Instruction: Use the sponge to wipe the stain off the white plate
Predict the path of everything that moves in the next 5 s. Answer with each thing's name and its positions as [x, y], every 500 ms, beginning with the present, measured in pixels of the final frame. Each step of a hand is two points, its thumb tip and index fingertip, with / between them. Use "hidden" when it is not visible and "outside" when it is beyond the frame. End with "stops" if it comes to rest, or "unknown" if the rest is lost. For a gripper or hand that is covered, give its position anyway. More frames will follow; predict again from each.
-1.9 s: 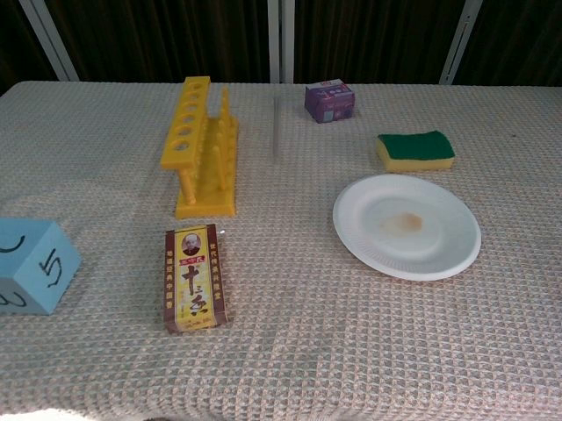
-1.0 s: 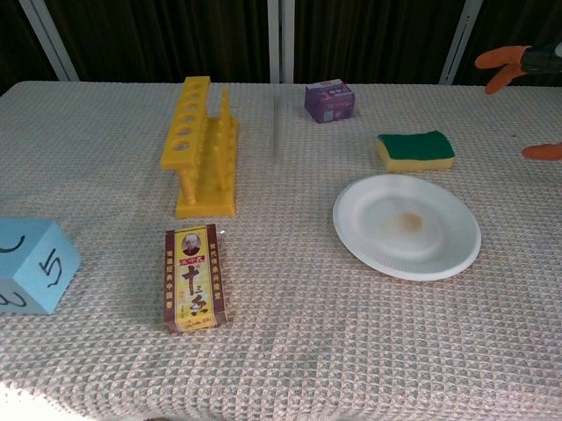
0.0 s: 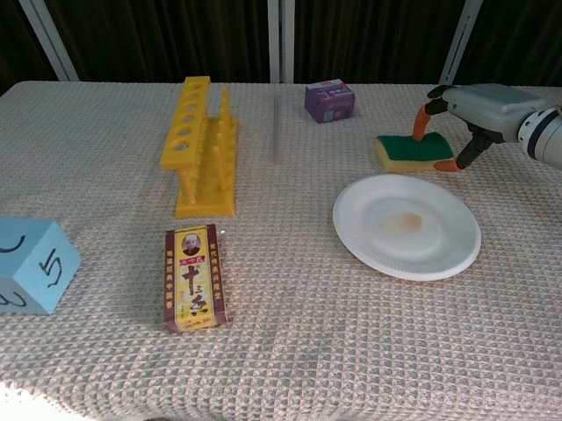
yellow and green sponge: [414, 152] [411, 151] [424, 130] [429, 173] [438, 195] [430, 198] [439, 197] [444, 192] [394, 186] [388, 184] [413, 193]
five-fingered robot hand: [436, 165]/[417, 139] [422, 157]/[410, 141] [437, 131]/[421, 118] [446, 168]/[422, 159] [457, 188]/[432, 179] [446, 189]/[423, 184] [449, 184]/[429, 184] [445, 176]/[431, 181] [391, 169]/[379, 176] [389, 161]/[375, 171] [419, 171]/[402, 175]

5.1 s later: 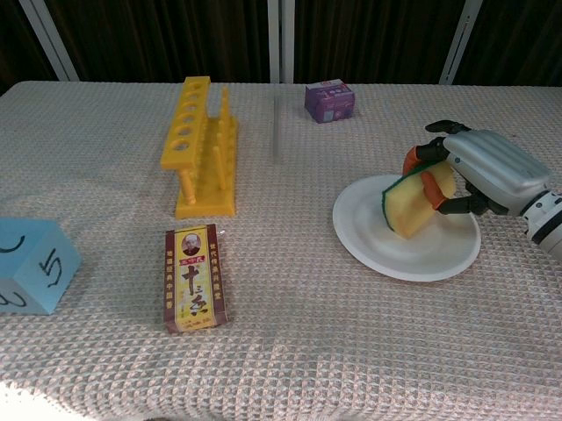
yellow and green sponge: [419, 196] [433, 178] [412, 196] [428, 175] [409, 190] [429, 179] [458, 199] [418, 197] [394, 170] [393, 195] [389, 164]
white paper plate: [407, 227] [407, 227] [407, 227] [408, 226] [409, 226] [414, 223] [417, 222] [402, 215] [399, 214] stops
five-fingered robot hand: [425, 174]/[407, 176] [439, 154]/[420, 158] [414, 172]/[397, 176] [432, 150]/[415, 156] [413, 166]/[395, 172] [434, 152]/[415, 161] [461, 169]/[441, 177] [416, 171]/[400, 181] [398, 140]/[382, 150] [393, 170]/[378, 178] [392, 137]/[378, 146]

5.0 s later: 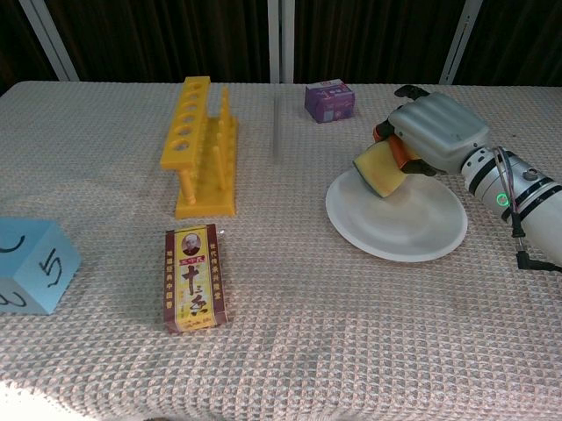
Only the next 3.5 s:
yellow and green sponge: [389, 164] [392, 177] [392, 176] [412, 149] [441, 118] [441, 129] [446, 132] [448, 132]
white paper plate: [396, 212] [396, 212] [401, 203] [403, 199] stops
five-fingered robot hand: [392, 137]/[378, 146] [397, 149]/[380, 157] [391, 155]/[378, 161] [413, 124]/[400, 130] [451, 93]/[436, 97] [452, 110]/[435, 96] [457, 105]/[446, 47] outside

